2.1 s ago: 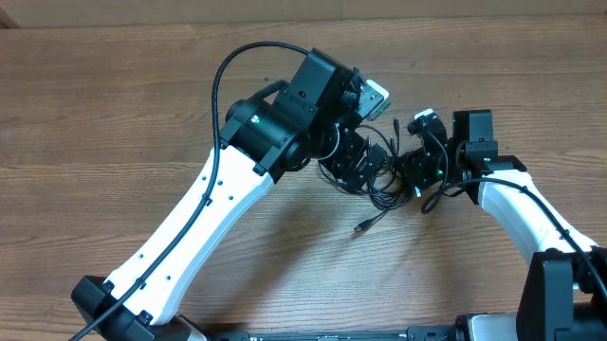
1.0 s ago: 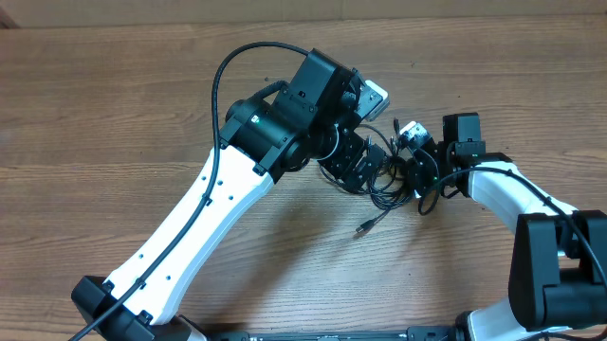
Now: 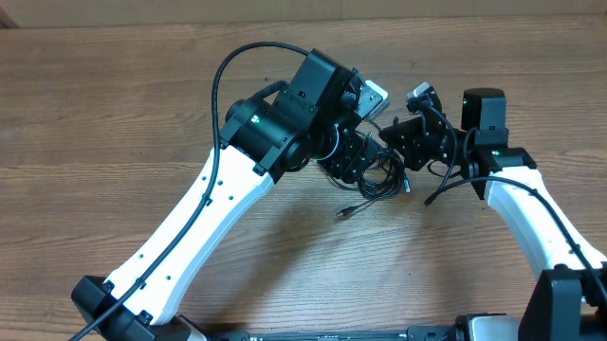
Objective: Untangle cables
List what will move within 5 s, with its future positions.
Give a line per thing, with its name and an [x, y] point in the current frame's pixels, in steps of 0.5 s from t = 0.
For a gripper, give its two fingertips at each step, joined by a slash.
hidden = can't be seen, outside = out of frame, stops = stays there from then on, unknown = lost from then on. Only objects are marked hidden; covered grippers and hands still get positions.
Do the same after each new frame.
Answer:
tangled black cable bundle: [370, 170] [370, 170] [370, 170] [369, 171] [365, 170] [351, 146] [349, 142] [348, 141] stops
robot's left gripper: [343, 132]/[372, 156] [340, 126]/[381, 159] [338, 130]/[378, 163] [338, 131]/[378, 163] [345, 140]/[368, 158] [350, 144]/[374, 163] [350, 149]/[369, 157] [341, 134]/[370, 144] [332, 117]/[369, 128] [335, 112]/[369, 122] [339, 107]/[372, 117]
robot's right gripper: [382, 133]/[382, 133] [390, 150]/[413, 139] [394, 168]/[412, 155] [391, 169]/[396, 165] [385, 160]/[385, 160] [363, 125]/[363, 125] [359, 115]/[359, 115] stops

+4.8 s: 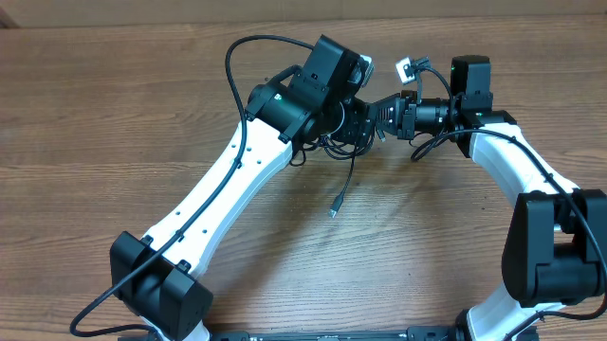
tangled black cable bundle: [345, 139] [345, 139] [345, 139] [345, 138] [345, 138] [345, 137] [326, 152] [325, 159] [321, 156] [329, 159] [335, 164]
robot's left gripper: [337, 110]/[370, 120] [341, 105]/[372, 115] [338, 111]/[369, 120] [343, 108]/[371, 116] [353, 109]/[359, 111] [356, 108]/[356, 108] [338, 125]/[338, 125] [341, 141]/[341, 141] [331, 133]/[332, 133] [340, 139]/[340, 140] [350, 141]/[350, 141]
robot's right gripper: [358, 114]/[358, 114] [358, 114]/[358, 114] [358, 114]/[358, 114] [359, 114]/[359, 114] [360, 114]/[360, 114] [360, 116]/[360, 112] [365, 114]/[368, 104] [390, 108]/[391, 102] [378, 103]/[388, 90] [379, 124]/[387, 104] [350, 146]/[352, 130]

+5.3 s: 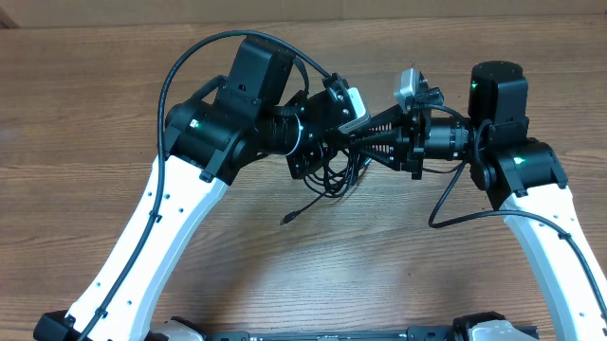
tangled black cable bundle: [335, 165] [338, 164] [345, 161] [358, 145] [358, 137] [356, 134] [358, 133] [358, 135] [354, 138] [351, 130] [352, 115]
robot's left gripper: [349, 141]/[349, 141] [346, 138]/[346, 138] [339, 133]/[346, 149] [327, 132]/[349, 181] [336, 114]/[359, 165] [354, 116]/[374, 165] [365, 139]/[365, 140] [354, 146]/[354, 146] [347, 143]/[347, 143] [346, 141]/[346, 142] [331, 118]/[331, 119]
robot's right gripper: [350, 143]/[352, 132] [351, 136]/[351, 136] [357, 127]/[357, 126] [361, 102]/[361, 102] [358, 92]/[358, 92] [357, 89]/[357, 89] [357, 89]/[357, 89] [372, 95]/[372, 94] [394, 90]/[394, 90] [402, 90]/[419, 81] [376, 101]/[410, 86]

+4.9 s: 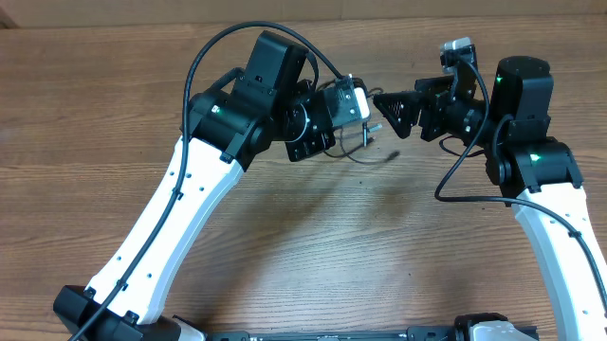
tangled black cable bundle: [351, 119] [355, 103] [363, 115] [366, 125] [364, 119] [355, 114] [347, 115] [345, 126] [344, 136] [348, 134] [353, 132]
robot's left gripper: [335, 122]/[335, 122] [342, 112]/[342, 113] [351, 118]/[351, 119] [349, 118]/[349, 118] [349, 117]/[349, 118] [343, 108]/[343, 108] [326, 104]/[327, 104] [337, 122]/[337, 122] [336, 130]/[336, 130] [338, 128]/[338, 128] [345, 127]/[345, 128]
robot's right gripper: [377, 100]/[413, 85] [371, 105]/[401, 88] [379, 101]/[392, 94] [400, 99]/[400, 99] [391, 103]/[404, 102] [386, 107]/[398, 106] [373, 119]/[395, 101] [366, 148]/[374, 102] [369, 157]/[369, 109] [368, 151]/[369, 109] [367, 146]/[368, 110]

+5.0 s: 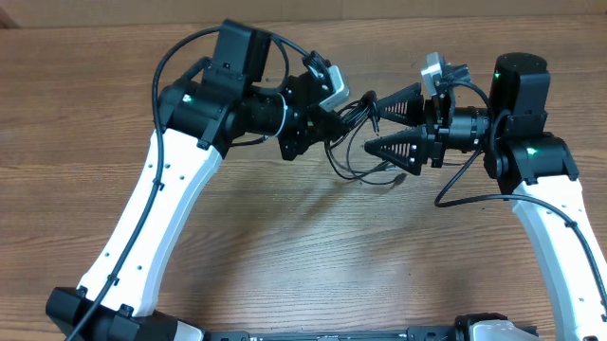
tangled black cable bundle: [353, 132] [353, 131] [352, 130] [349, 127] [352, 122] [359, 115] [364, 116] [363, 122] [361, 127] [360, 129] [358, 135]
robot's left gripper: [346, 128]/[346, 128] [348, 128]/[348, 129] [348, 128]/[348, 129] [344, 126]/[344, 126] [342, 123]/[342, 124] [351, 118]/[351, 118] [356, 122]/[356, 122] [354, 121]/[354, 122] [349, 130]/[349, 131] [353, 134]/[353, 134] [350, 140]/[350, 140]
robot's right gripper: [367, 146]/[368, 110] [368, 130]/[368, 123] [368, 126]/[368, 125] [367, 142]/[368, 111] [366, 138]/[369, 111] [366, 130]/[371, 109] [370, 114]/[370, 114] [370, 111]/[370, 111] [381, 98]/[381, 98] [395, 90]/[395, 90] [417, 103]/[418, 103]

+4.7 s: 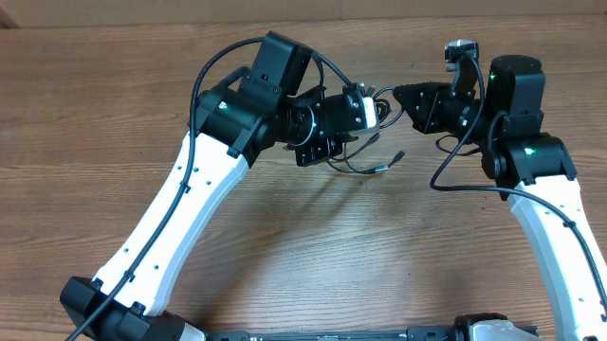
tangled black cable bundle: [360, 130] [357, 138] [350, 126] [342, 114] [354, 128] [360, 155] [348, 191] [331, 174] [313, 157] [318, 147] [331, 141]
robot's left gripper: [353, 134]/[354, 135] [348, 137]/[348, 137] [339, 111]/[339, 112] [344, 104]/[345, 104] [363, 116]/[364, 116] [361, 143]/[361, 143] [343, 184]/[343, 184] [340, 160]/[340, 160] [311, 133]/[311, 133] [319, 107]/[319, 107] [332, 110]/[332, 110]
robot's right gripper: [398, 92]/[399, 92] [428, 116]/[429, 116] [384, 106]/[410, 115] [378, 102]/[400, 113] [379, 108]/[404, 123] [412, 126]/[449, 145] [430, 122]/[470, 145] [395, 131]/[429, 148] [371, 121]/[390, 130] [336, 137]/[347, 139] [335, 126]/[346, 127]

